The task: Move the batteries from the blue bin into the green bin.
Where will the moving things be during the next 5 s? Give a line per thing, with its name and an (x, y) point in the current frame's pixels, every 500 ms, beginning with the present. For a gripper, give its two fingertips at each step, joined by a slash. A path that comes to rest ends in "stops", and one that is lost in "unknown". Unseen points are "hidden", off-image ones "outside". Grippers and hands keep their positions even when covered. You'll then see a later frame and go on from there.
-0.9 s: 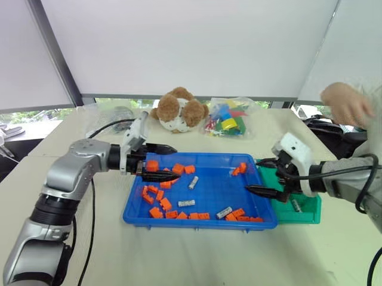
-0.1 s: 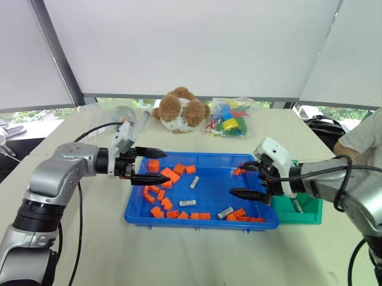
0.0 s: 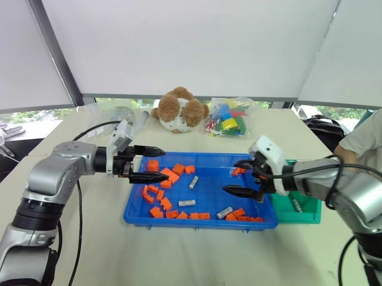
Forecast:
silver battery: (193, 182) (194, 182) (194, 182) (198, 177) (244, 186) (280, 192) hidden (278, 190) (279, 191) (276, 190) hidden
silver battery: (186, 203) (186, 203) (186, 203) (186, 203) (186, 203) (186, 203) (186, 203) (186, 203) (204, 166) (272, 173) (285, 200)
left gripper: (166, 153)/(169, 177) (166, 149)/(169, 173) (166, 145)/(168, 169) (167, 142)/(169, 167) (173, 145)/(175, 170) (178, 148)/(180, 173) (177, 148)/(179, 172) (174, 147)/(177, 172) (175, 147)/(178, 173) (180, 148)/(183, 173) (182, 149)/(184, 174)
right gripper: (233, 165)/(221, 188) (219, 168)/(209, 188) (205, 171)/(197, 189) (196, 174)/(191, 184) (246, 166)/(233, 178) (268, 157)/(251, 174) (201, 179)/(195, 204) (187, 186)/(184, 210) (204, 162)/(202, 171) (273, 172)/(269, 176) (272, 164)/(264, 186)

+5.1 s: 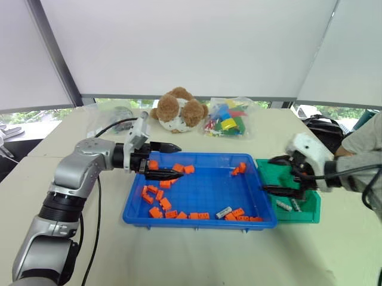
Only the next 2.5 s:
silver battery: (224, 213) (224, 213) (223, 211) (220, 206) (258, 190) (289, 188)
right gripper: (267, 161)/(259, 188) (222, 184)/(225, 212) (217, 187)/(226, 213) (218, 201)/(221, 209) (261, 187)/(260, 194) (297, 176)/(291, 187)

